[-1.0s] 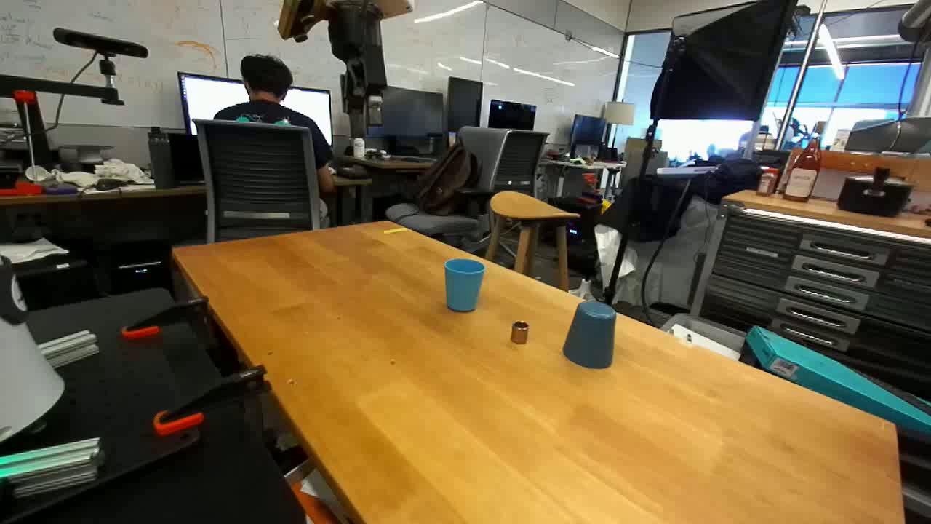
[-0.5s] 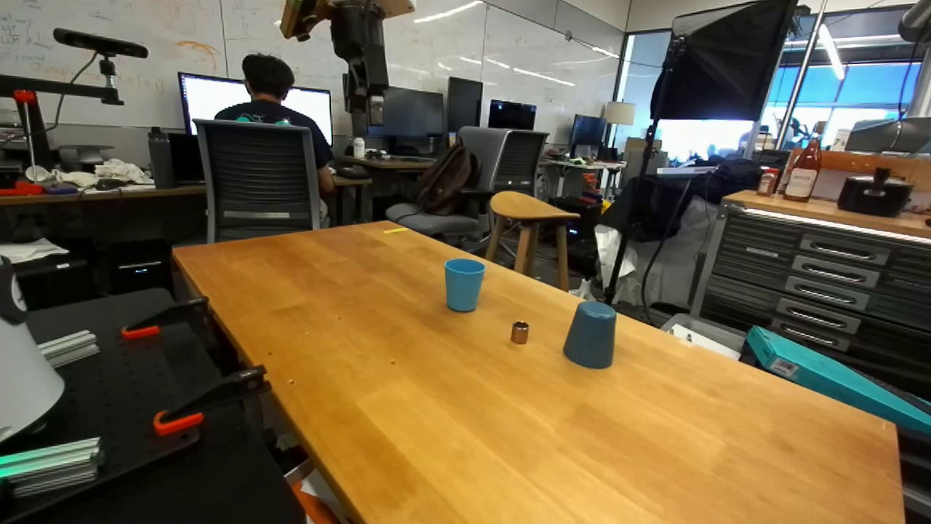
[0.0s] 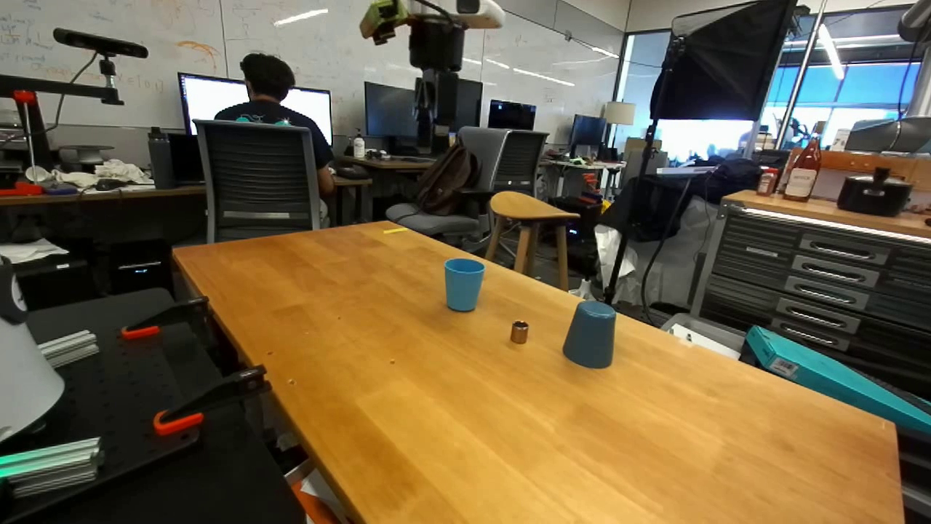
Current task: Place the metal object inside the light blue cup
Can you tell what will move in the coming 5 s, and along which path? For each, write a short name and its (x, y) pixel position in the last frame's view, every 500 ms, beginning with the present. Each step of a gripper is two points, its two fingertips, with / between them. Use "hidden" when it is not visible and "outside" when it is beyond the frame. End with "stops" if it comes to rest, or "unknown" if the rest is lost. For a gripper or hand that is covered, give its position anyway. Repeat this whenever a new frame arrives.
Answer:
gripper: (437, 153)/(422, 148) (467, 191)/(453, 181) (491, 261)/(483, 246) (501, 289)/(499, 272) (501, 312)/(505, 294) (507, 331)/(516, 311) (510, 340)/(516, 326) (508, 330)/(509, 327) (501, 292)/(502, 286) (527, 283)/(533, 269) (527, 301)/(535, 285)

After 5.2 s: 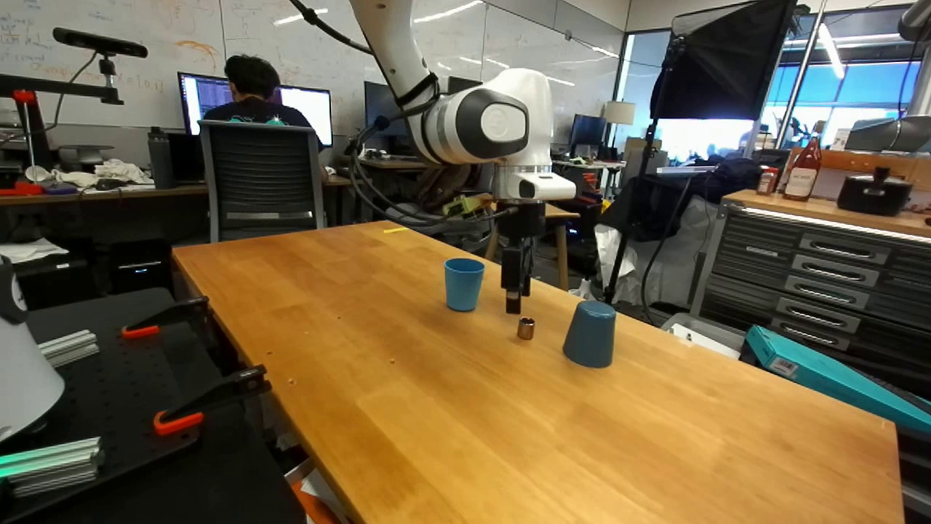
small metal cylinder: (525, 329) (525, 329) (523, 321) (517, 300) (504, 272) (481, 251) (465, 255) (461, 265) hidden hidden hidden
gripper: (515, 314)/(524, 297) (515, 332)/(525, 313) (521, 341)/(528, 327) (522, 333)/(526, 326) (504, 280)/(506, 274) (479, 254)/(481, 249) (462, 261)/(465, 256) (463, 281)/(465, 276) (483, 288)/(486, 281) (489, 278)/(490, 274) (485, 254)/(485, 253)

